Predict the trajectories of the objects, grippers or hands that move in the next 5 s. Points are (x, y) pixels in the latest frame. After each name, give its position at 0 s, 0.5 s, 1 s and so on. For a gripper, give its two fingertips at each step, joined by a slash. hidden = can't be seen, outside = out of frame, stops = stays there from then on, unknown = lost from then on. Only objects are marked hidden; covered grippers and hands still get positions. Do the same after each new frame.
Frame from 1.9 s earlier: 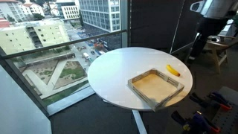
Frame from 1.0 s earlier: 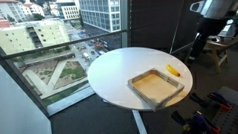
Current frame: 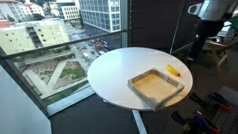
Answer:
gripper: (192, 56)/(188, 64) (188, 55)/(183, 62) (183, 54)/(176, 60) (179, 53)/(171, 58) (175, 52)/(166, 56) (171, 50)/(161, 54) (169, 49)/(159, 52) (169, 48)/(158, 50) (170, 47)/(159, 49) (171, 47)/(160, 49) (173, 48)/(162, 50)

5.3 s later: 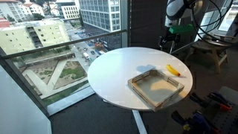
gripper: (173, 48)/(163, 50) (175, 48)/(165, 50) (177, 48)/(167, 50) (179, 49)/(169, 50) (178, 51)/(168, 52) (178, 55)/(168, 56) (179, 58)/(169, 59) (180, 60)/(170, 61) (179, 62)/(169, 63) (178, 63)/(169, 64) (177, 65)/(168, 66)

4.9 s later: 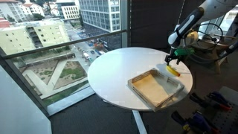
gripper: (177, 64)/(168, 66) (177, 65)/(168, 67) (177, 65)/(168, 67) (177, 66)/(168, 67) (177, 66)/(168, 67) (177, 67)/(168, 68) (176, 68)/(167, 69) (174, 69)/(169, 70) (173, 70)/(169, 70) (173, 68)/(169, 69) (172, 65)/(168, 66)

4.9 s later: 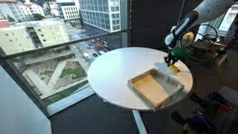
yellow banana: (173, 67) (172, 63) (173, 61) (173, 61) (173, 61) (173, 60) (173, 59) (173, 57) (173, 55) (173, 53) (172, 51)
gripper: (172, 66)/(168, 66) (172, 62)/(168, 63) (172, 60)/(168, 60) (172, 60)/(168, 60) (172, 60)/(168, 60) (172, 59)/(168, 60) (171, 57)/(167, 57) (172, 55)/(168, 56) (172, 54)/(168, 55) (171, 52)/(167, 52) (170, 50)/(166, 50)

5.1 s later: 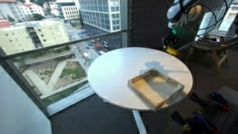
yellow banana: (171, 51) (171, 50) (171, 50) (170, 50) (169, 51) (166, 51) (164, 51) (162, 53) (161, 56) (161, 59) (161, 60)
gripper: (170, 49)/(166, 50) (170, 49)/(166, 49) (170, 49)/(166, 50) (169, 49)/(165, 50) (167, 50)/(164, 51) (164, 50)/(160, 51) (161, 50)/(158, 51) (159, 51)/(155, 52) (159, 54)/(154, 55) (159, 57)/(154, 58) (159, 58)/(154, 59)

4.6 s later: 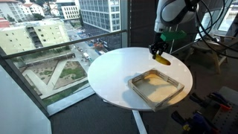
yellow banana: (161, 60) (161, 60) (160, 61) (159, 62) (159, 63) (157, 65) (156, 68) (156, 72) (158, 75) (158, 78) (159, 81)
gripper: (159, 58)/(154, 59) (159, 58)/(154, 59) (159, 58)/(154, 59) (159, 59)/(154, 60) (156, 61)/(152, 62) (154, 62)/(150, 64) (151, 65)/(147, 67) (152, 69)/(148, 71) (155, 73)/(150, 74) (155, 75)/(151, 77) (155, 78)/(151, 80)

